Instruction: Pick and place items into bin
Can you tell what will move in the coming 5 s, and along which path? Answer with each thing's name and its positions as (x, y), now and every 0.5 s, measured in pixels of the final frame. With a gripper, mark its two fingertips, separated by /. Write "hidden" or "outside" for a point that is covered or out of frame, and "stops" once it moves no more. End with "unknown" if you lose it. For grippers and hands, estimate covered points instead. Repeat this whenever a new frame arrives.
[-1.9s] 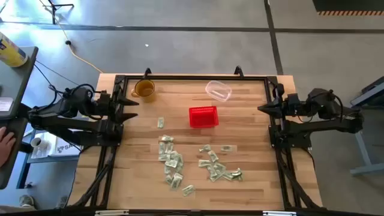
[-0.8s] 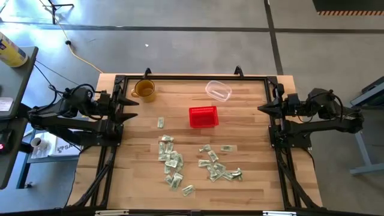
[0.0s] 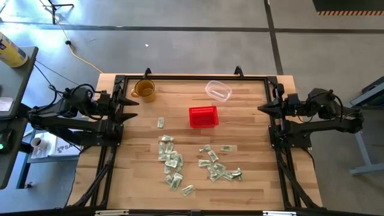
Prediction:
small pale green packet: (226, 148) (226, 148) (226, 148) (226, 148) (226, 148) (226, 148) (226, 148) hidden hidden hidden (199, 120)
robot's left gripper: (140, 104)/(139, 115) (139, 100)/(136, 106) (151, 102)/(150, 104) (163, 114)/(164, 116) (150, 110)/(149, 116) (142, 111)/(143, 117) (141, 111)/(143, 117) (140, 107)/(143, 113) (139, 105)/(143, 111) (139, 107)/(143, 113) (148, 118)/(154, 122)
robot's right gripper: (257, 109)/(257, 109) (259, 96)/(259, 96) (261, 88)/(261, 88) (263, 80)/(263, 80) (234, 76)/(234, 76) (229, 117)/(232, 115) (227, 147)/(230, 137) (228, 152)/(229, 145) (220, 143)/(220, 143) (203, 110)/(204, 110) (212, 114)/(216, 104)

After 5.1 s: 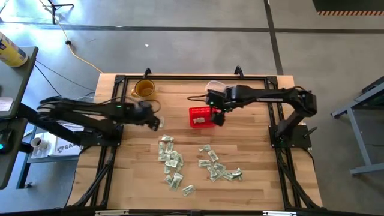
small pale green packet: (161, 122) (174, 115) (188, 107) (198, 110) (198, 115) stops
small pale green packet: (236, 174) (236, 174) (236, 174) (236, 174) (236, 174) hidden hidden hidden hidden (196, 121) (196, 121)
small pale green packet: (227, 176) (227, 176) (227, 176) (227, 176) (227, 176) (229, 175) (230, 174) hidden (229, 151) stops
robot's left gripper: (151, 118)/(158, 121) (156, 124)/(163, 126) (178, 107)/(179, 108) (198, 117)/(199, 120) (182, 109)/(184, 118) (177, 109)/(179, 116) (175, 109)/(176, 115) (172, 109)/(174, 115) (169, 107)/(171, 113) (165, 124)/(166, 130) (169, 136)/(169, 142)
robot's right gripper: (217, 114)/(222, 104) (230, 116)/(237, 108) (228, 123)/(233, 115) (234, 139)/(238, 131) (241, 171)/(239, 160) (236, 179)/(234, 168) (237, 174)/(236, 170) (225, 139)/(225, 138) (203, 116)/(204, 114) (211, 126)/(213, 114) (223, 135)/(226, 123)

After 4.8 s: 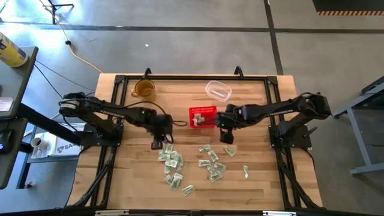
small pale green packet: (245, 172) (245, 172) (245, 172) (245, 172) (245, 172) hidden hidden hidden (210, 117) stops
small pale green packet: (167, 139) hidden hidden hidden (203, 123) stops
robot's left gripper: (167, 135)/(166, 141) (169, 137)/(168, 142) (173, 126)/(173, 127) (198, 111)/(198, 113) (190, 111)/(192, 119) (175, 113)/(177, 120) (171, 115)/(172, 121) (170, 115)/(171, 122) (163, 120)/(164, 127) (154, 127)/(156, 132) (154, 137)/(159, 138)
robot's right gripper: (221, 133)/(223, 121) (221, 135)/(225, 123) (220, 134)/(224, 122) (224, 128)/(228, 117) (235, 153)/(237, 142) (242, 169)/(250, 160) (242, 175)/(251, 167) (240, 166)/(241, 166) (214, 127)/(215, 127) (205, 115)/(209, 113) (215, 119)/(221, 114)

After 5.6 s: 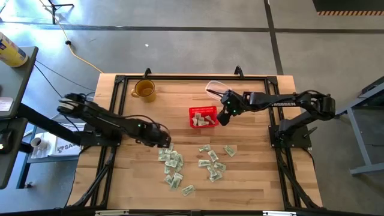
small pale green packet: (229, 151) (229, 151) (229, 151) (229, 151) (229, 151) hidden hidden hidden hidden hidden (201, 118)
small pale green packet: (162, 148) (176, 133) (189, 118) (198, 116) (206, 119) (209, 119) (209, 119) hidden hidden hidden (209, 119)
robot's left gripper: (157, 144)/(164, 145) (158, 142)/(161, 143) (183, 117)/(184, 118) (202, 111)/(203, 113) (185, 110)/(188, 119) (169, 125)/(170, 134) (163, 122)/(165, 131) (162, 119)/(165, 128) (159, 116)/(164, 123) (159, 124)/(165, 130) (157, 140)/(165, 145)
robot's right gripper: (219, 116)/(224, 110) (220, 116)/(226, 110) (225, 117)/(231, 110) (229, 122)/(234, 115) (231, 139)/(233, 130) (231, 157)/(235, 148) (226, 155)/(231, 147) (223, 143)/(223, 142) (201, 115)/(203, 114) (204, 122)/(208, 115) (221, 128)/(223, 119)

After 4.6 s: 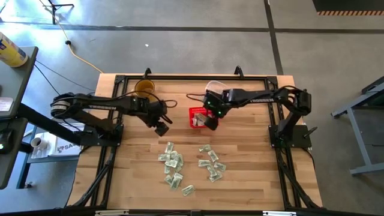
small pale green packet: (169, 148) (169, 148) hidden (171, 136) (171, 135) (171, 134) hidden hidden hidden hidden (208, 116)
robot's left gripper: (158, 126)/(165, 132) (159, 143)/(167, 147) (163, 144)/(171, 147) (169, 134)/(170, 134) (174, 123)/(175, 125) (168, 127)/(176, 131) (169, 130)/(173, 133) (193, 113)/(194, 114) (203, 110)/(206, 116) (180, 130)/(181, 139) (171, 131)/(172, 139)
robot's right gripper: (208, 124)/(213, 116) (224, 128)/(227, 119) (232, 129)/(236, 121) (231, 117)/(237, 110) (231, 116)/(238, 109) (230, 115)/(237, 108) (230, 115)/(237, 109) (230, 115)/(237, 108) (228, 123)/(233, 115) (223, 157)/(226, 148) (218, 171)/(223, 161)

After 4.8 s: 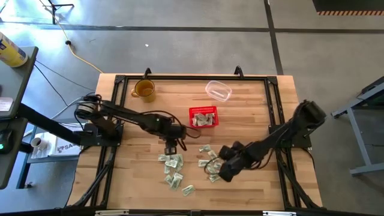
small pale green packet: (220, 167) hidden hidden hidden hidden (201, 119) stops
small pale green packet: (164, 157) (164, 157) (164, 157) (164, 157) (164, 157) (164, 157) (164, 158) (167, 156) (177, 132) (177, 133) hidden
robot's left gripper: (175, 135)/(176, 142) (165, 127)/(166, 134) (163, 127)/(165, 133) (162, 126)/(165, 133) (155, 133)/(158, 140) (154, 159)/(153, 164) (163, 152)/(163, 161) (164, 151)/(165, 157) (172, 132)/(172, 134) (174, 129)/(174, 130) (172, 129)/(172, 135)
robot's right gripper: (220, 168)/(225, 159) (215, 166)/(219, 158) (225, 160)/(225, 159) (207, 116)/(207, 116) (199, 122)/(204, 117) (202, 135)/(206, 125) (212, 139)/(215, 128) (221, 133)/(224, 123) (227, 130)/(231, 120) (229, 122)/(235, 112) (229, 120)/(235, 111)

